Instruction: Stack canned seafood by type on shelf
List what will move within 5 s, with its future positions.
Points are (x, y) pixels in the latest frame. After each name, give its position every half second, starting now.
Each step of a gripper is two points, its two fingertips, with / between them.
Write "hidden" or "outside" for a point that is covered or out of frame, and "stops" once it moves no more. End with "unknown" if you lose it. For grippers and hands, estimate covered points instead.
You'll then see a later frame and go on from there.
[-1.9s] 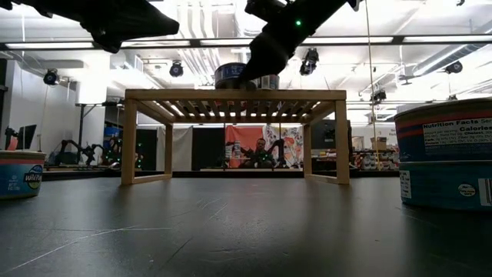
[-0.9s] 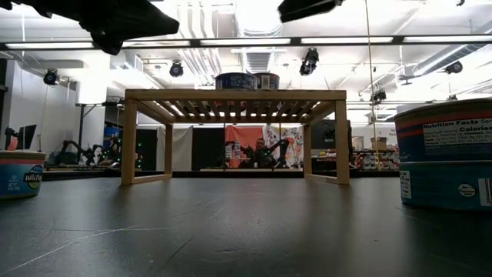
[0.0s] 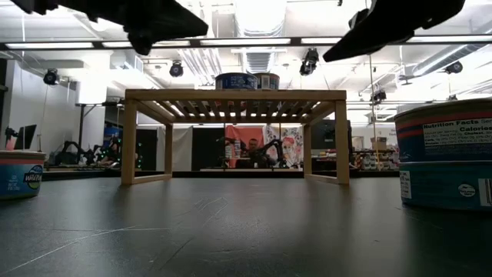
left gripper: (207, 28)/(205, 32) (229, 24)/(228, 26) (234, 40)/(232, 42) (239, 55)/(237, 58) (240, 64)/(237, 66) (239, 68)/(237, 70) (242, 74)/(239, 76) (235, 75)/(233, 77) (231, 77)/(228, 78) (226, 78)/(224, 80) (230, 72)/(227, 74)

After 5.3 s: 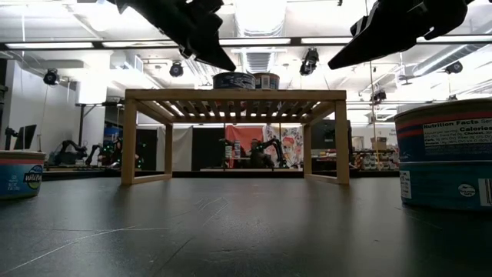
left gripper: (235, 68)/(233, 70) (233, 73)/(231, 75) (231, 74)/(229, 75) (234, 70)/(232, 72) (239, 66)/(237, 68) (242, 65)/(240, 67) (238, 71)/(236, 73) (239, 67)/(237, 70) (247, 62)/(245, 64) (234, 74)/(231, 76) (231, 75)/(228, 76)
right gripper: (331, 68)/(328, 64) (331, 68)/(328, 64) (331, 68)/(328, 64) (332, 71)/(330, 67) (334, 74)/(331, 70) stops

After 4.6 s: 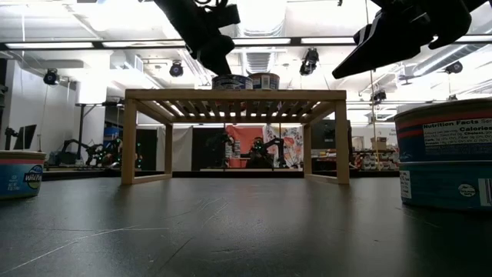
left gripper: (231, 77)/(228, 78) (230, 74)/(227, 76) (229, 71)/(226, 73) (234, 43)/(231, 46) (209, 17)/(205, 21) (190, 7)/(186, 10) (280, 8)/(277, 15) (350, 26)/(345, 35) (378, 47)/(372, 55) (392, 63)/(386, 72) (391, 63)/(385, 73)
right gripper: (335, 77)/(333, 73) (335, 77)/(333, 73) (335, 77)/(333, 73) (335, 76)/(332, 73) (350, 72)/(347, 68) (384, 72)/(381, 68) (448, 94)/(443, 89) (465, 81)/(459, 78) (480, 81)/(475, 77) (490, 83)/(488, 79) outside

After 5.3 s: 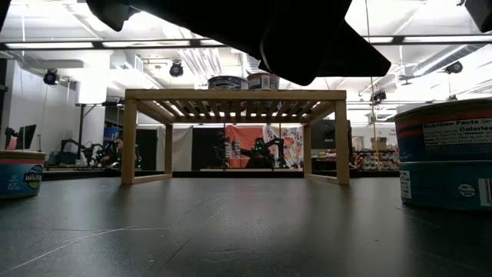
left gripper: (390, 64)/(384, 73) (387, 70)/(381, 79) (366, 81)/(360, 91) (347, 89)/(341, 98) outside outside outside outside outside outside outside
right gripper: outside outside outside outside outside outside (466, 128)/(449, 123) (470, 129)/(455, 125) (479, 133)/(466, 128) (479, 136)/(468, 132) (462, 138)/(453, 135)

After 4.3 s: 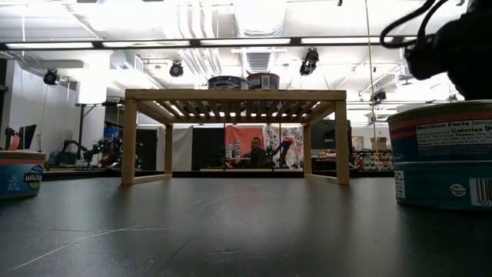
green seafood can: hidden hidden hidden hidden hidden (411, 180) (407, 180) (403, 179) (401, 179) (382, 180) (354, 181)
left gripper: outside outside (126, 29)/(124, 34) (119, 30)/(117, 34) (117, 26)/(115, 30) (121, 25)/(118, 29) (129, 35)/(127, 40) (139, 47)/(136, 53) (152, 65)/(149, 70) (166, 76)/(163, 82) (191, 69)/(188, 75)
right gripper: (484, 135)/(473, 131) (468, 138)/(458, 134) (451, 140)/(443, 137) (451, 160)/(443, 156) (443, 168)/(435, 164) (413, 167)/(407, 163) (410, 167)/(403, 164) (414, 167)/(406, 164) (412, 168)/(405, 165) (386, 159)/(380, 155) (360, 138)/(355, 134)

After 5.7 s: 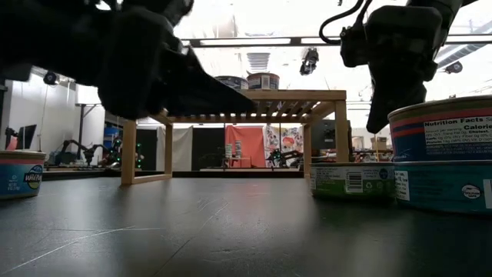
green seafood can: (354, 181) (354, 181) (354, 181) (354, 181) (353, 181) (347, 180) (340, 180) (329, 180) (331, 179) (331, 172) (332, 167)
left gripper: (255, 104)/(252, 110) (283, 119)/(281, 125) (303, 129)/(301, 135) (323, 138)/(321, 145) (338, 147)/(335, 154) (323, 152)/(320, 159) (310, 156)/(307, 163) (308, 153)/(305, 160) (320, 156)/(316, 162) (318, 158)/(314, 165) (317, 160)/(313, 167)
right gripper: (373, 132)/(368, 129) (372, 132)/(368, 129) (368, 137)/(368, 139) (363, 142)/(368, 148) (359, 146)/(368, 157) (359, 148)/(369, 158) (357, 150)/(369, 159) (351, 150)/(365, 161) (349, 152)/(365, 162) (340, 147)/(362, 160) (332, 148)/(358, 159)

